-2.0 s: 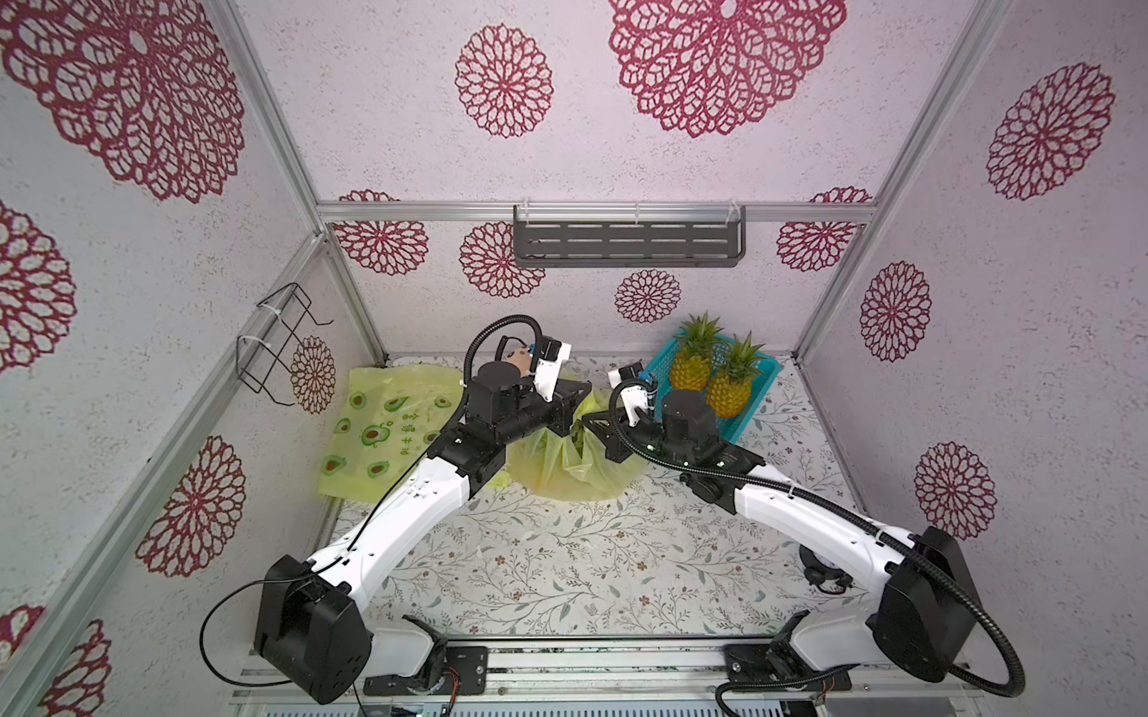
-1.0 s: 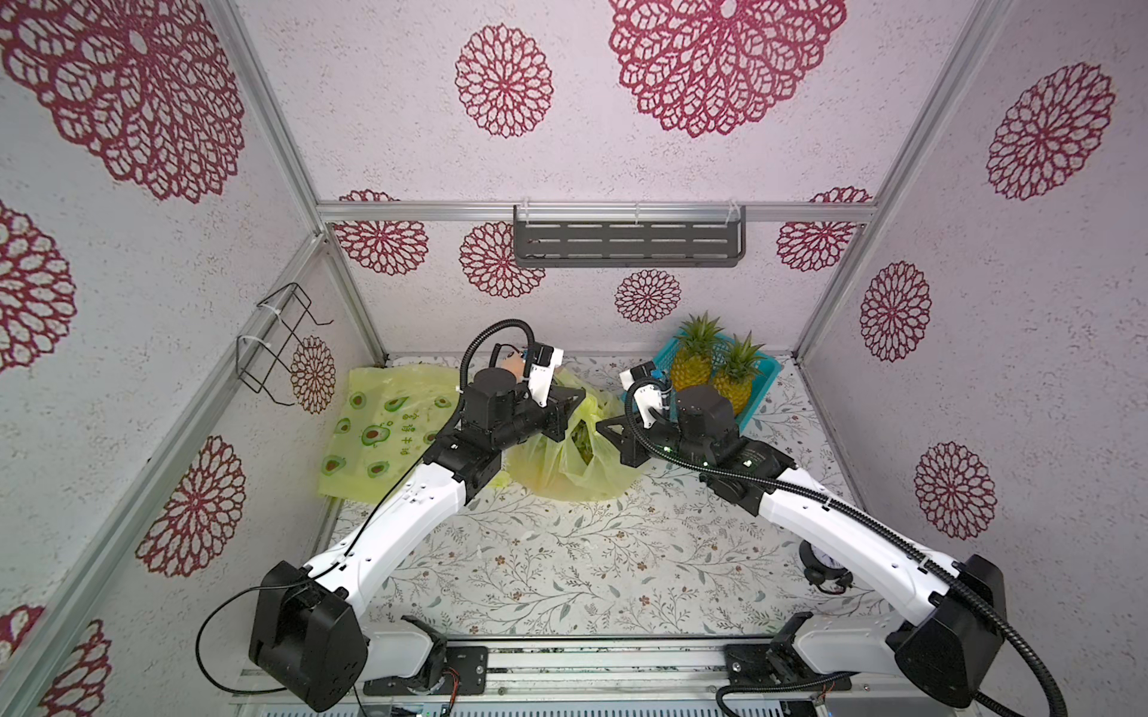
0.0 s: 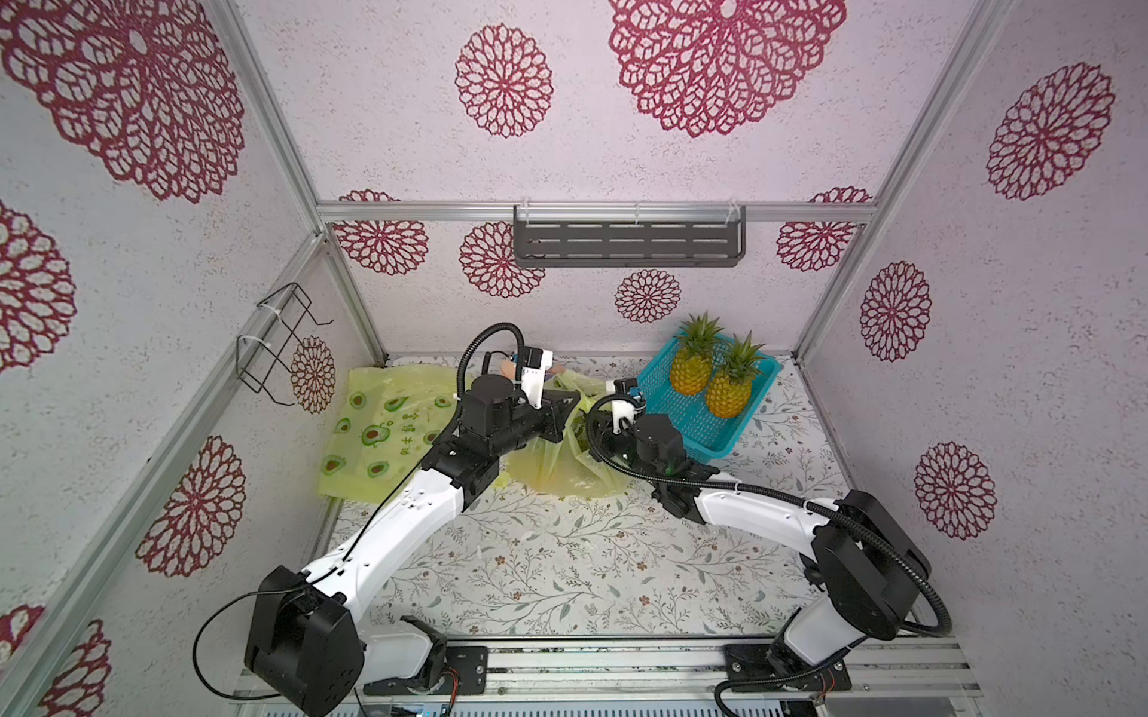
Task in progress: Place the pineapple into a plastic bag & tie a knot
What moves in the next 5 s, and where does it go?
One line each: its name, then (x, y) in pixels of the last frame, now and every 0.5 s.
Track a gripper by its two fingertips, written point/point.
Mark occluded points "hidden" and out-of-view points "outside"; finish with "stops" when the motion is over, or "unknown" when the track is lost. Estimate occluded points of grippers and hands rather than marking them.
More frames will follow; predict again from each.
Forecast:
robot's left gripper: (576, 395)/(577, 395) (574, 396)/(575, 396) (567, 412)/(568, 413) (567, 412)/(568, 412) (572, 433)/(572, 433) (575, 432)/(576, 432) (552, 419)/(570, 425) (559, 369)/(578, 368) (568, 375)/(578, 370) stops
robot's right gripper: (585, 413)/(586, 413) (569, 414)/(570, 413) (574, 394)/(574, 394) (569, 389)/(570, 388) (571, 394)/(572, 394) (575, 387)/(575, 387) stops

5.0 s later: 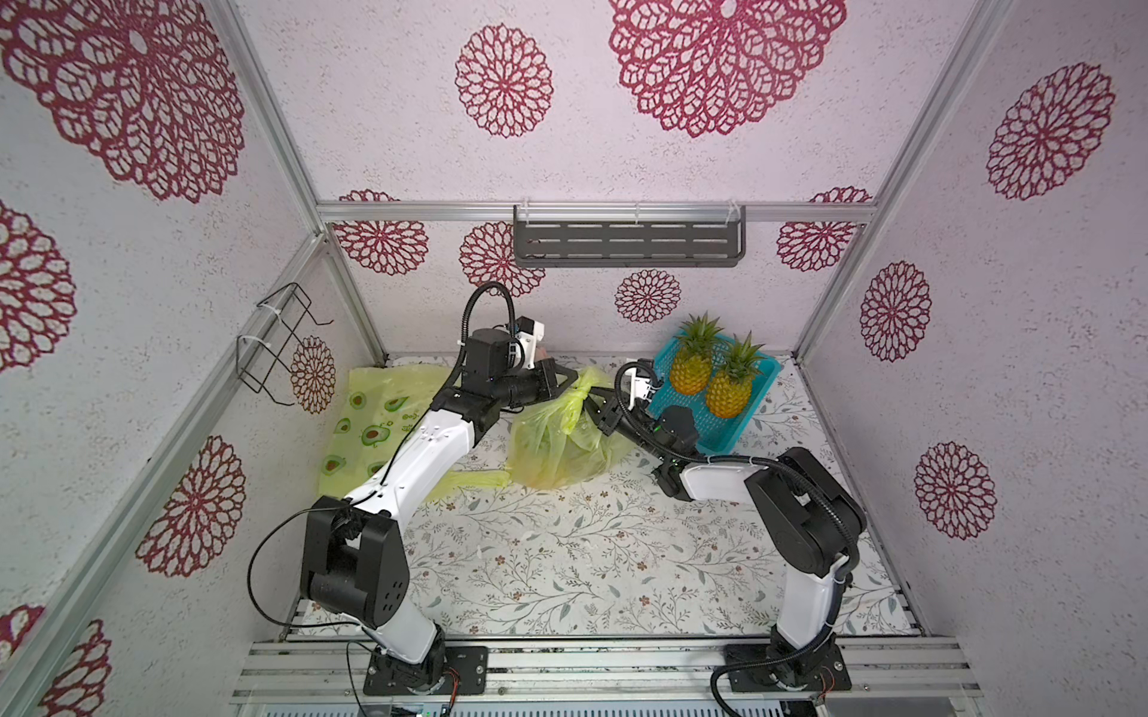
robot's left gripper: (574, 375)/(575, 374) (566, 368)/(566, 368) (565, 367)/(566, 367) (565, 368)/(566, 368) (565, 368)/(566, 368) (565, 368)/(566, 368) (540, 373)/(541, 373) (517, 397)/(518, 397) (506, 381)/(507, 381) (500, 418)/(501, 418) (492, 404)/(500, 402)
robot's right gripper: (577, 388)/(580, 387) (589, 409)/(599, 407) (557, 424)/(569, 423) (554, 426)/(564, 426) (560, 424)/(569, 423) (552, 424)/(557, 424) (571, 437)/(572, 437) (589, 455)/(590, 455) (597, 404)/(597, 404) (607, 431)/(607, 431) (608, 415)/(608, 415)

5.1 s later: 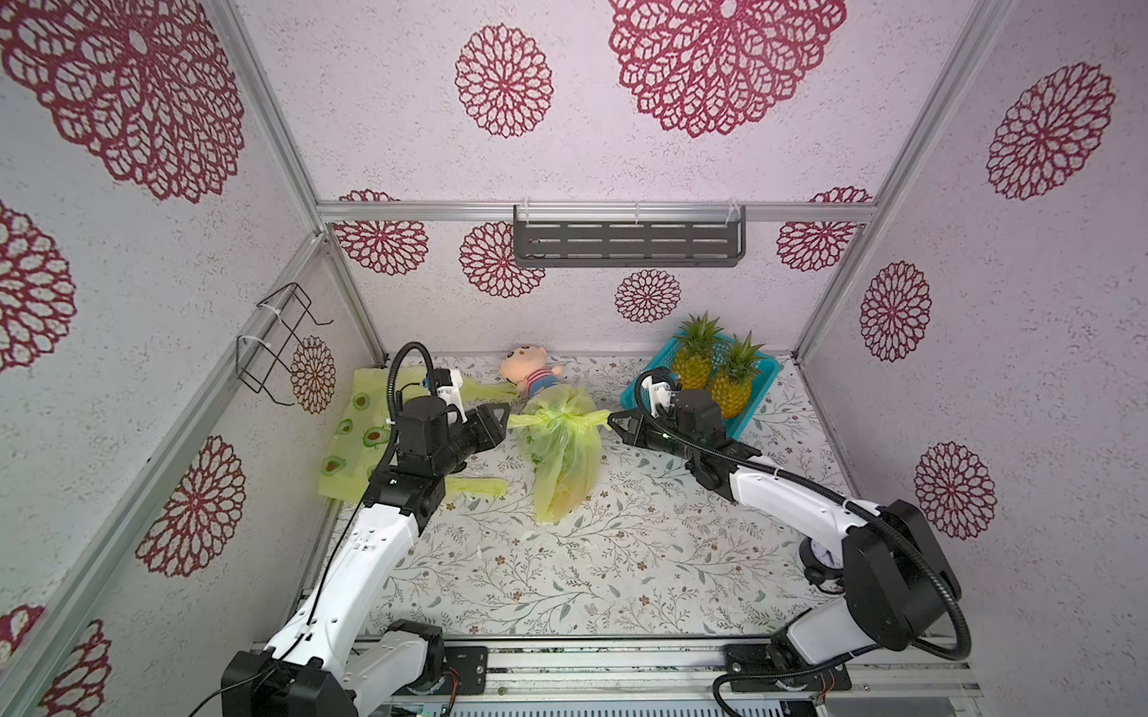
yellow-green plastic bag containing a pineapple: (563, 446) (565, 446) (565, 445) (560, 439) (564, 445) (569, 455) (570, 452) (571, 453) (573, 457) (574, 436) (574, 378)
robot's left gripper: (489, 413)/(508, 407) (500, 421)/(526, 403) (520, 395)/(528, 388) (510, 373)/(511, 372) (506, 394)/(507, 393) (497, 424)/(498, 424) (501, 421)/(502, 421) (500, 410)/(501, 410) (499, 433)/(500, 433) (499, 393)/(500, 392) (507, 307)/(508, 307)
robot's right gripper: (606, 419)/(607, 419) (601, 440)/(601, 440) (600, 436)/(600, 437) (604, 401)/(605, 401) (615, 407)/(616, 407) (635, 426)/(636, 427) (642, 427)/(643, 427) (645, 414)/(645, 415) (651, 439)/(651, 439) (650, 400)/(652, 400) (647, 334)/(648, 334)

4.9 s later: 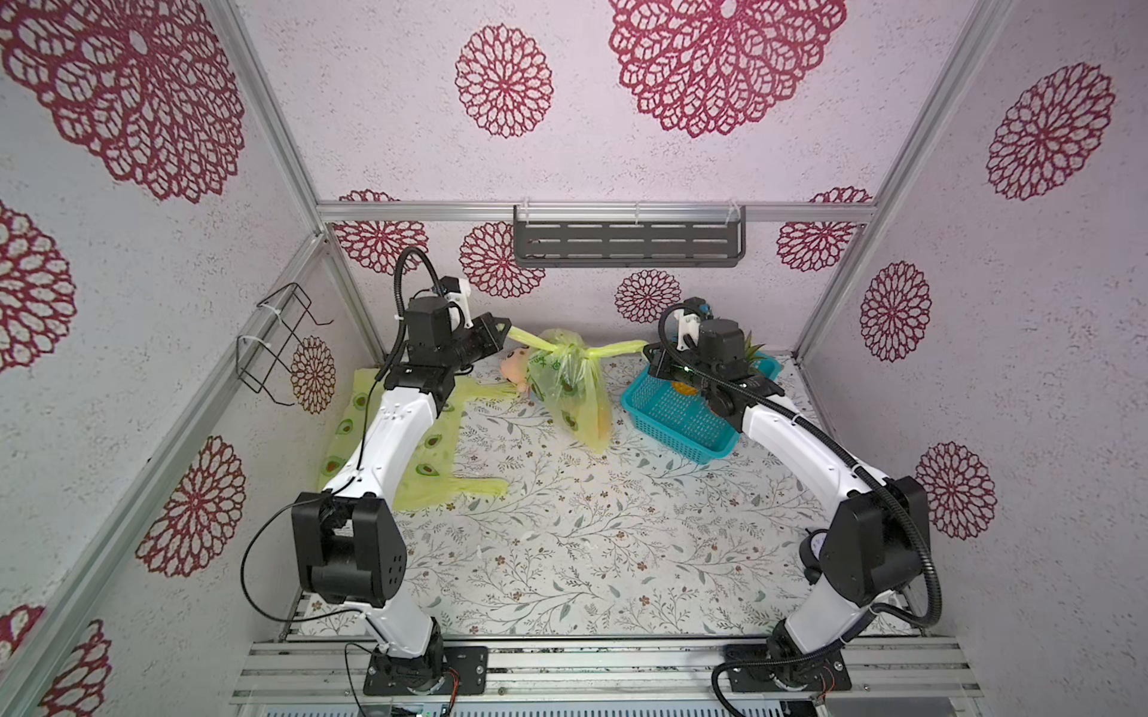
yellow-green plastic bag containing a pineapple: (572, 384) (579, 362) (586, 365) (595, 362) stops
yellow-green avocado-print plastic bag: (398, 434) (398, 434) (398, 434) (398, 434) (398, 434) (398, 434) (408, 439) (423, 448) (444, 460) (466, 471) (470, 473)
robot's left gripper: (503, 321)/(504, 321) (518, 290)/(519, 290) (533, 289)/(534, 289) (498, 319)/(521, 306) (442, 401)/(483, 388) (435, 443)/(465, 435) (452, 444)/(454, 444) (465, 440)/(466, 440) (501, 472)/(502, 472) stops
robot's right gripper: (648, 348)/(649, 348) (651, 324)/(652, 324) (653, 332)/(654, 333) (660, 329)/(681, 336) (674, 369)/(704, 376) (669, 391)/(699, 399) (666, 394)/(693, 403) (656, 398)/(681, 406) (595, 431)/(618, 432) (585, 451)/(609, 449) (585, 469)/(607, 465)

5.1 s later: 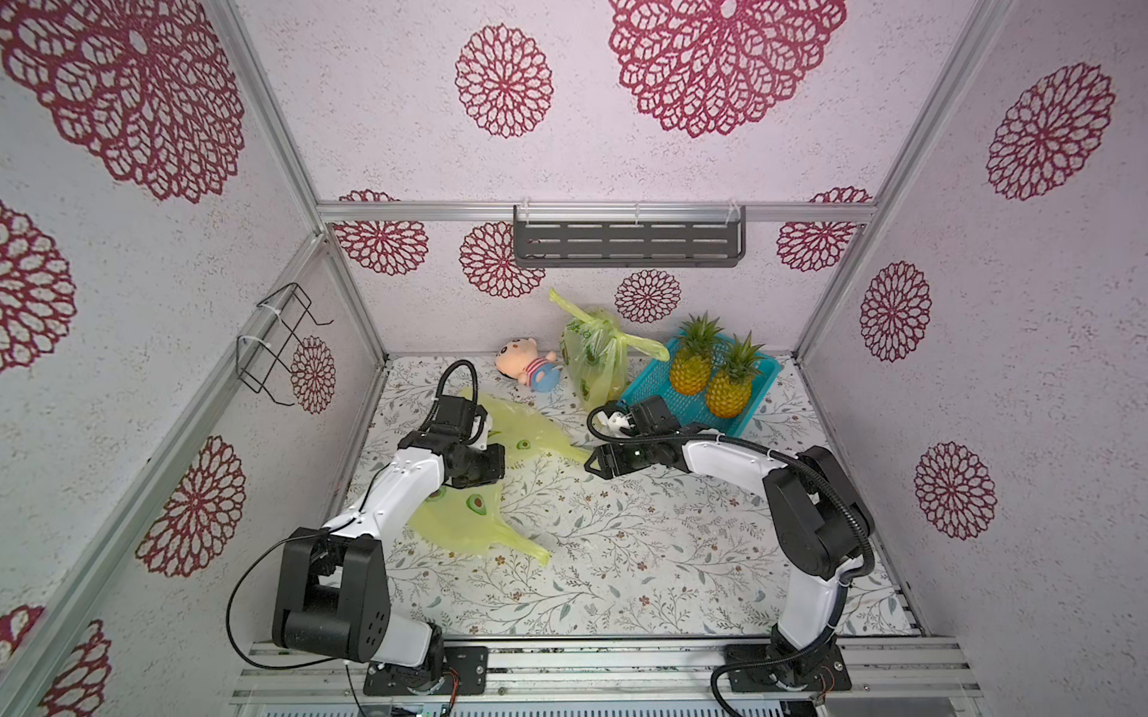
robot's left gripper: (503, 473)/(504, 473) (492, 475)/(511, 472) (490, 460)/(529, 461) (486, 453)/(523, 452) (493, 473)/(502, 473) (490, 464)/(491, 464) (479, 454)/(481, 454) (489, 456)/(490, 456) stops
robot's right gripper: (586, 468)/(608, 462) (592, 463)/(593, 462) (575, 429)/(576, 429) (572, 426)/(573, 426) (573, 419)/(574, 419) (582, 409)/(583, 409) (616, 378)/(642, 376) (727, 342)/(764, 350) (733, 339)/(763, 347) (744, 340)/(747, 340) (762, 321)/(765, 322)

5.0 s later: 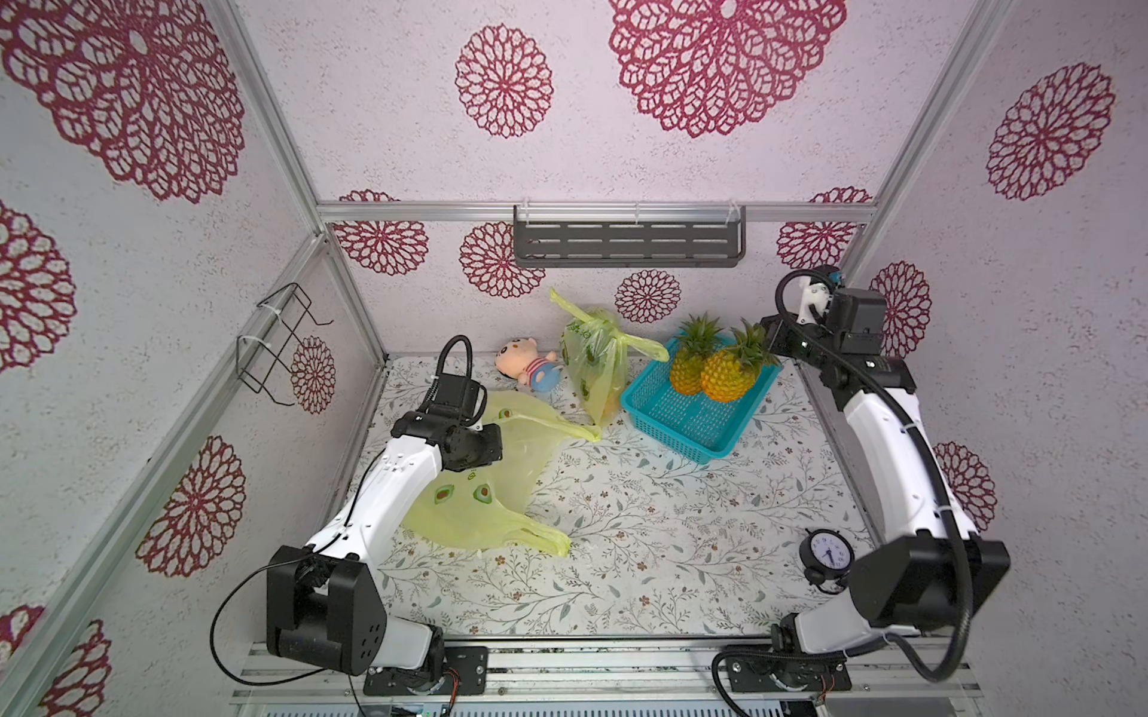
yellow pineapple with green crown: (735, 364) (685, 426) (616, 442) (567, 447) (549, 443) (540, 439) (545, 461) (536, 452) stops
robot's right gripper: (763, 322)/(766, 322) (696, 383)/(699, 382) (624, 420)/(627, 418) (573, 397)/(576, 395) (548, 399)/(550, 397) (541, 397)/(543, 394) (538, 419)/(540, 416) (533, 412)/(535, 409) (524, 410)/(544, 389) (624, 363)/(655, 357) (657, 372)/(690, 375)

